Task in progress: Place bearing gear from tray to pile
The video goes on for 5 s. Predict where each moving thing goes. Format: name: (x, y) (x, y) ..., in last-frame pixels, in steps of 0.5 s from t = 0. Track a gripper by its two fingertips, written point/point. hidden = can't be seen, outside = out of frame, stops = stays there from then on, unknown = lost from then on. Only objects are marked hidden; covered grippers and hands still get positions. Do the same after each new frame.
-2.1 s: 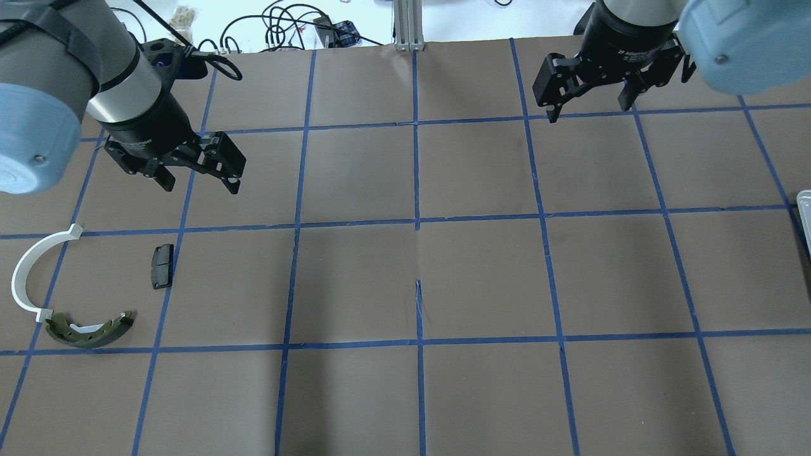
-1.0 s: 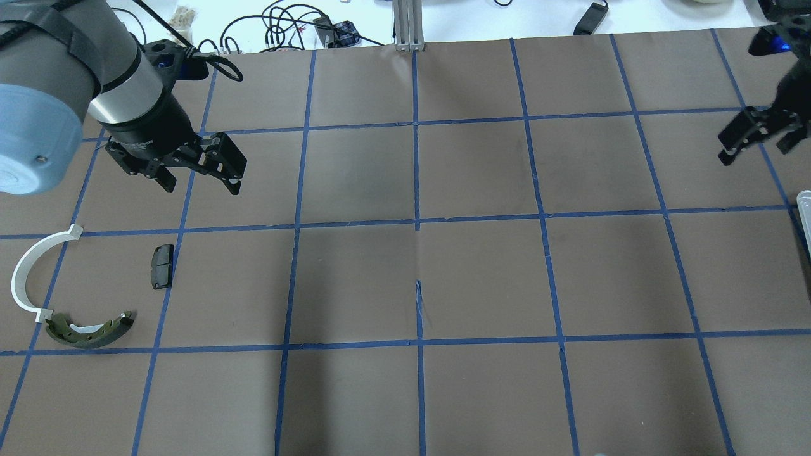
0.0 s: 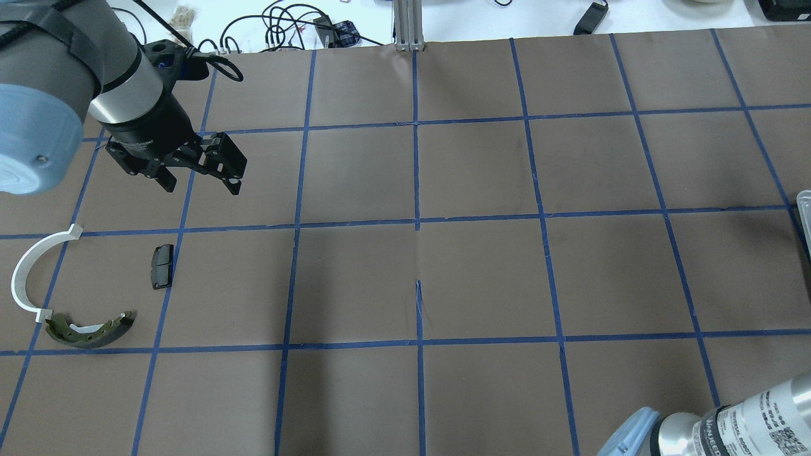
small black bearing gear: hidden hidden hidden hidden hidden (716, 174) (560, 186) (436, 224) (399, 250) (416, 257) (416, 257)
robot's left gripper: (177, 189)/(237, 191) (179, 194)/(238, 197) (179, 196)/(239, 198) (179, 196)/(239, 199) (178, 195)/(238, 198) (180, 196)/(239, 199) (181, 197)/(240, 199) (181, 195)/(240, 198) (186, 194)/(244, 196) (196, 193)/(252, 194) (242, 201)/(296, 203)
robot's right gripper: outside outside outside outside outside (716, 175)/(729, 172) (546, 188)/(560, 188) (426, 224)/(438, 226) (387, 246)/(400, 248) (445, 195)/(491, 197) (584, 157)/(634, 149)

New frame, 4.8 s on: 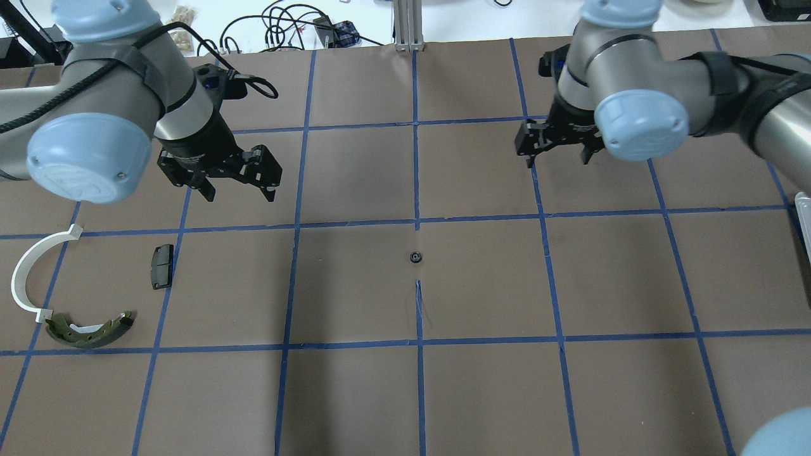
small black bearing gear: (416, 257) (416, 257) (416, 257) (416, 257) (416, 257) (416, 256) (400, 249) (318, 231) (235, 214) (156, 206) (117, 236)
small black bearing gear: hidden hidden hidden hidden hidden hidden hidden hidden hidden (454, 261) (404, 278)
robot's left gripper: (217, 198)/(272, 199) (300, 212)/(352, 219) (370, 230)/(416, 240) (395, 244)/(435, 254) (404, 254)/(436, 264) (413, 258)/(429, 263) (411, 250)/(422, 253) (341, 210)/(352, 214) (232, 193)/(243, 196) (149, 205)/(160, 207) (105, 237)/(115, 239)
robot's right gripper: (531, 164)/(582, 161) (694, 163)/(743, 151) outside outside outside outside outside (746, 196)/(758, 192) (582, 224)/(595, 222) (442, 262)/(454, 263) (395, 277)/(408, 280)

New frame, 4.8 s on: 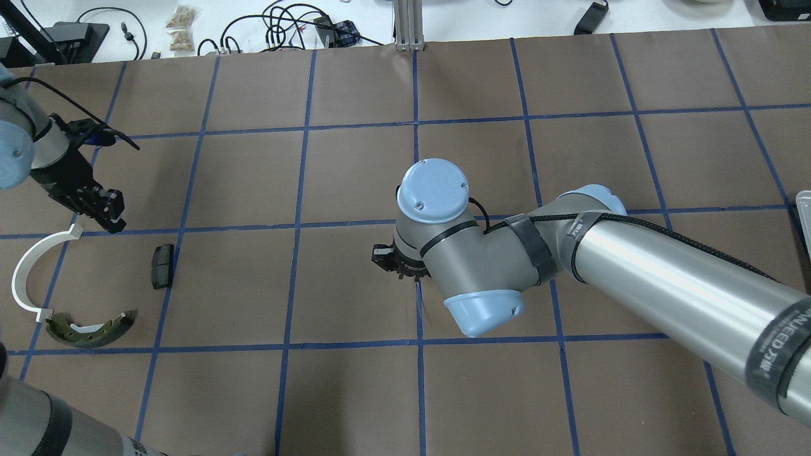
small black bearing gear: (115, 228) (121, 250) (124, 267) (125, 272) (125, 272) (125, 272) (125, 272) hidden hidden hidden hidden
small black bearing gear: (408, 275) (397, 284) (389, 290) stops
robot's left gripper: (114, 227)/(124, 229) (110, 254)/(120, 255) (122, 267)/(131, 268) (100, 269)/(125, 274) (119, 236)/(160, 244) (211, 207)/(255, 213) (316, 225)/(363, 233) (351, 258)/(398, 267) (358, 282)/(403, 290) (368, 289)/(405, 295) (374, 292)/(409, 297)
robot's right gripper: (404, 274)/(416, 276) (387, 272)/(411, 278) (449, 213)/(499, 211) (541, 158)/(600, 147) (531, 164)/(595, 157) (525, 173)/(588, 167) (536, 174)/(600, 167) (556, 163)/(625, 152) (551, 165)/(618, 155) (548, 170)/(615, 160) (548, 172)/(614, 162)

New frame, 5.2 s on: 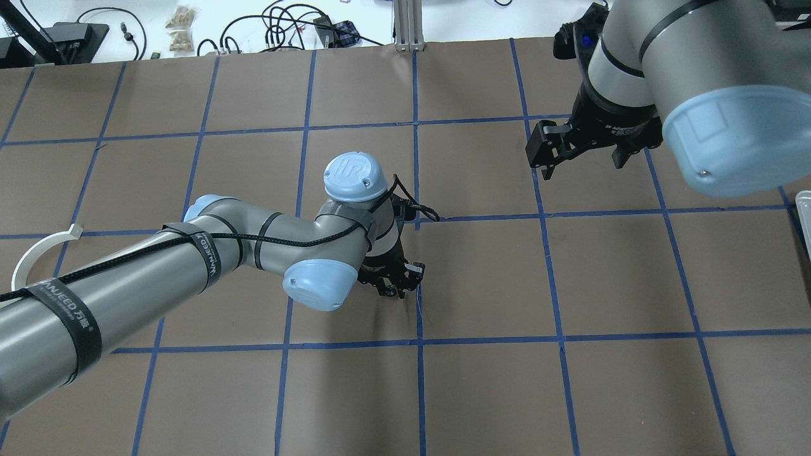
small black bearing gear: (389, 290) (367, 264) (338, 239) (210, 231) (120, 234) (109, 247) (102, 259) (100, 266) (103, 272) (107, 273) (110, 275)
robot's left gripper: (381, 294)/(409, 299) (389, 291)/(400, 293) (339, 241)/(351, 242) (199, 212)/(211, 212) (117, 239)/(127, 239) (98, 254)/(107, 254) (100, 263)/(109, 263) (97, 270)/(106, 270) (101, 275)/(109, 275) stops
robot's right gripper: (547, 173)/(613, 163) (547, 177)/(613, 167) (547, 176)/(613, 167) (547, 177)/(612, 167) (547, 177)/(612, 168) (547, 177)/(613, 168) (545, 171)/(611, 163) (546, 169)/(612, 162) (546, 170)/(612, 164) (542, 158)/(608, 151) (538, 141)/(602, 133)

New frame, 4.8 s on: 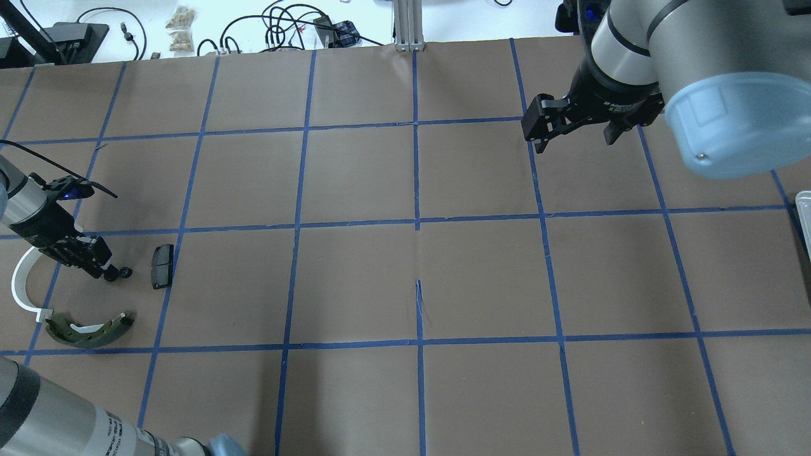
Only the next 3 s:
robot's left gripper: (103, 276)/(113, 276) (79, 254)/(110, 254) (92, 178)/(137, 180) (169, 147)/(224, 153) (202, 174)/(262, 183) (196, 188)/(257, 196) (193, 188)/(254, 194)
robot's right gripper: (540, 146)/(604, 139) (534, 127)/(598, 120) stops

